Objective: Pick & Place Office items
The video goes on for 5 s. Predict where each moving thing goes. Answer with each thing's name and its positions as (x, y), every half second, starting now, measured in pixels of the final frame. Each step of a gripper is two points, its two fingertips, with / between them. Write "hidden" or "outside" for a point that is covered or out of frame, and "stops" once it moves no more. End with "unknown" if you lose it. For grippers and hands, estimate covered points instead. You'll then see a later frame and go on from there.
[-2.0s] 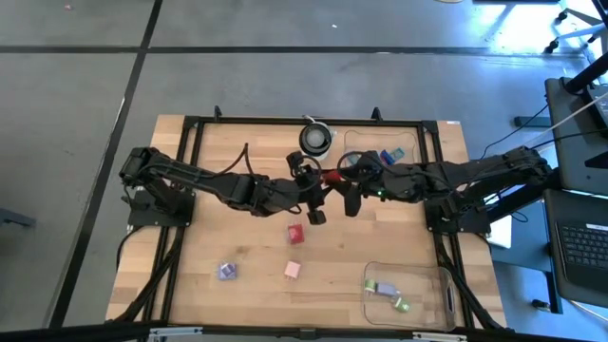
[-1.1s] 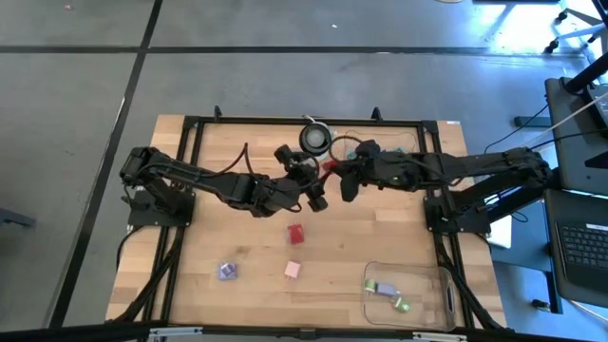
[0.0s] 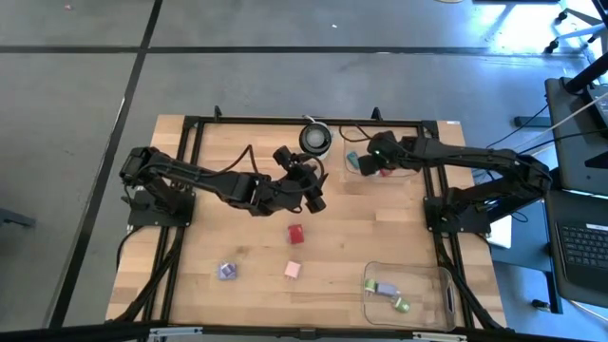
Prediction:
robot's left gripper: (316, 156)/(328, 173) (318, 160)/(330, 176) (319, 162)/(331, 179) (320, 178)/(331, 193) (263, 234)/(274, 247) (226, 273)/(244, 272) (218, 270)/(237, 270) (215, 274)/(233, 273) (217, 272)/(235, 272) stops
robot's right gripper: (374, 159)/(378, 158) (377, 160)/(381, 158) (376, 160)/(381, 158) (371, 163)/(382, 159) (364, 163)/(375, 156) (361, 160)/(372, 154) (357, 157)/(367, 150) (356, 156)/(366, 149) (352, 156)/(362, 149) stops

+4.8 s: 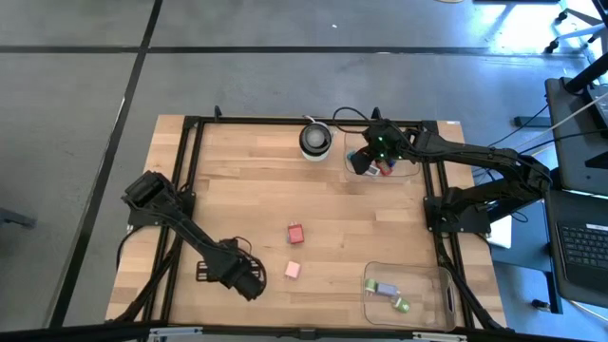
purple tape roll: hidden hidden hidden hidden hidden (296, 196) (319, 177) (320, 179) (311, 184) (312, 182) (314, 177)
robot's left gripper: (222, 274)/(239, 273) (224, 269)/(241, 269) (221, 265)/(238, 264) (225, 263)/(234, 262) (254, 234)/(261, 235) (297, 195)/(303, 200) (323, 174)/(325, 184) (326, 173)/(326, 185) (319, 178)/(318, 190) (319, 181)/(318, 194) (319, 167)/(320, 179)
robot's right gripper: (351, 157)/(361, 151) (351, 157)/(361, 150) (351, 157)/(361, 150) (351, 157)/(360, 151) (348, 163)/(357, 157) (330, 177)/(335, 170) (321, 194)/(320, 183) (321, 197)/(318, 187) (322, 190)/(318, 184) (322, 170)/(316, 170) (311, 171)/(306, 170)

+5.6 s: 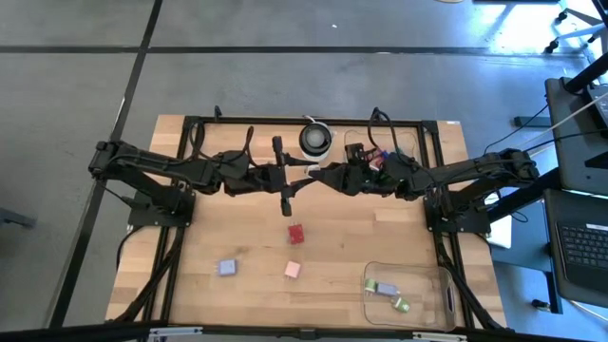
purple tape roll: (313, 171) (313, 172) (314, 167) (327, 204) hidden hidden hidden hidden hidden (432, 296) (432, 296)
robot's left gripper: (318, 163)/(320, 175) (319, 165)/(320, 179) (306, 149)/(314, 170) (304, 178)/(309, 199) (297, 175)/(304, 194) (297, 181)/(307, 194) (296, 191)/(305, 203) (303, 208)/(312, 222) (307, 228)/(312, 247) (290, 224)/(293, 244) (293, 216)/(297, 235)
robot's right gripper: (309, 173)/(305, 172) (309, 173)/(305, 172) (310, 173)/(307, 170) (322, 204)/(324, 201) (364, 280)/(369, 273) (403, 312)/(408, 298) (410, 312)/(410, 295) (410, 314)/(410, 293) (416, 319)/(417, 297) (383, 277)/(389, 260) (355, 228)/(365, 214)

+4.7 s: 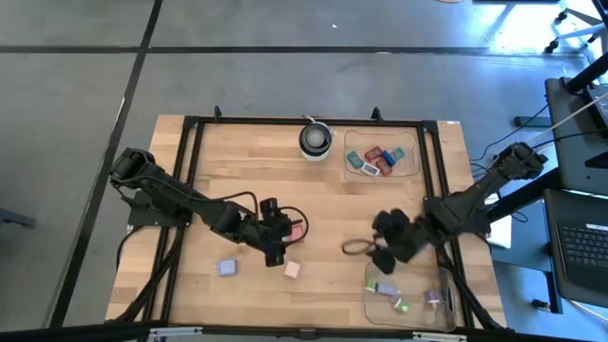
robot's right gripper: (367, 254)/(374, 238) (352, 218)/(363, 205) (351, 214)/(363, 202) (351, 214)/(362, 201) (351, 214)/(363, 202) (351, 214)/(363, 202) stops

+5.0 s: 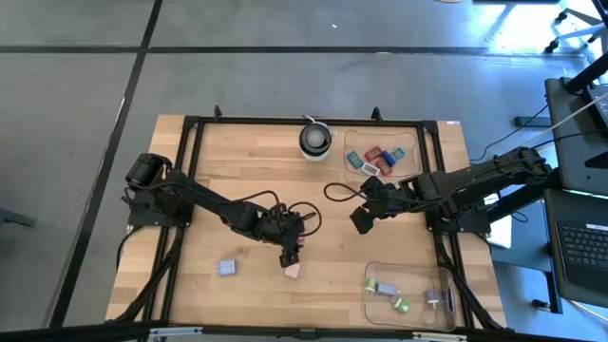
red self-inking stamp: (297, 236) (296, 235) hidden (295, 233) (295, 233) (295, 233) (295, 233) (295, 233) (297, 234) (306, 232) (306, 222)
robot's left gripper: (298, 230)/(302, 246) (311, 225)/(322, 234) (303, 239)/(317, 237) (290, 236)/(306, 231) (287, 239)/(307, 230) (284, 238)/(304, 229) (285, 242)/(305, 233) (287, 241)/(304, 233) (292, 240)/(304, 235) (302, 237)/(314, 234) (307, 219)/(318, 220)

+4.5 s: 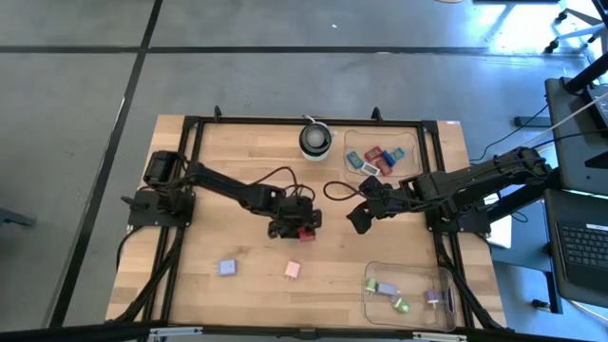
red self-inking stamp: (306, 232) (306, 222) (307, 212) (309, 216) (320, 228) (326, 239) (324, 220) (312, 185) (297, 147) (312, 143) (317, 146)
robot's left gripper: (302, 237)/(314, 234) (307, 219)/(318, 220) (306, 205)/(317, 211) (308, 213)/(318, 218) (320, 223)/(328, 233) (328, 233)/(332, 246) (327, 221)/(332, 237) (286, 157)/(289, 169) (300, 144)/(303, 151) (315, 140)/(317, 144) (321, 143)/(322, 148)
robot's right gripper: (347, 217)/(359, 207) (347, 217)/(359, 207) (347, 217)/(359, 207) (347, 217)/(359, 207) (347, 217)/(359, 207) (345, 214)/(356, 204) (331, 218)/(338, 205) (322, 188)/(330, 164) (319, 172)/(333, 148) (320, 163)/(337, 140) (319, 161)/(334, 137)

